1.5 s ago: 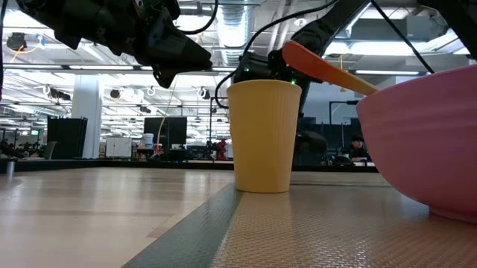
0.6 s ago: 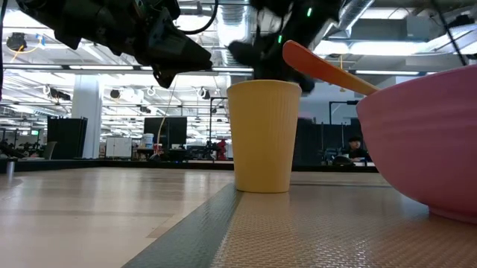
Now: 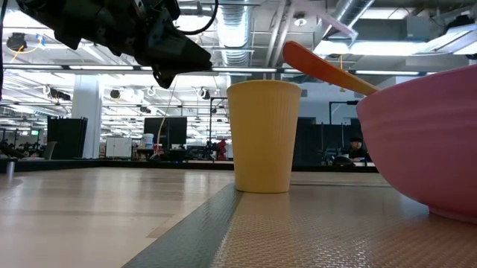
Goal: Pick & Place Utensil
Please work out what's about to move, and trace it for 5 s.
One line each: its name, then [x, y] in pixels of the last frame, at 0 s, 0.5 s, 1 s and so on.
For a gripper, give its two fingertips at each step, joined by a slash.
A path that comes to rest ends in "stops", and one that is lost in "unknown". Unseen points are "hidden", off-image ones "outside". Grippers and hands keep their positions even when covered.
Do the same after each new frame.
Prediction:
pink plastic straw: [302, 5] [291, 10] [279, 14] [259, 29] [255, 54] [236, 78] [230, 86] stops
robot's left gripper: [213, 65]/[212, 58] [213, 65]/[212, 58] [213, 64]/[212, 57] [213, 64]/[212, 57] [213, 64]/[212, 57] [213, 64]/[212, 57] [199, 11]/[197, 5] [155, 0]/outside [122, 2]/[122, 2] [123, 14]/[123, 14] [127, 39]/[126, 39]
robot's right gripper: outside outside outside outside [227, 3]/[227, 4] outside outside outside/[333, 2] outside/[363, 9] [397, 22]/[385, 30] [403, 29]/[390, 37]

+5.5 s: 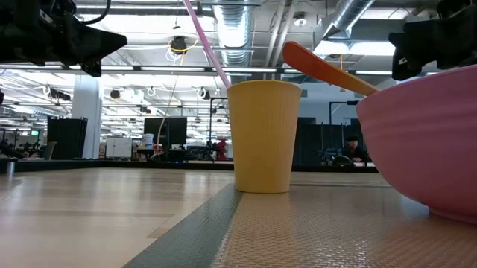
robot's left gripper: [129, 42]/[128, 42] [129, 42]/[128, 42] [130, 46]/[130, 45] [134, 65]/[134, 65] [135, 87]/[135, 87] [142, 88]/[142, 87] [123, 70]/[122, 69] [111, 51]/[110, 51] [112, 46]/[111, 46] [101, 45]/[100, 44] [97, 58]/[95, 58]

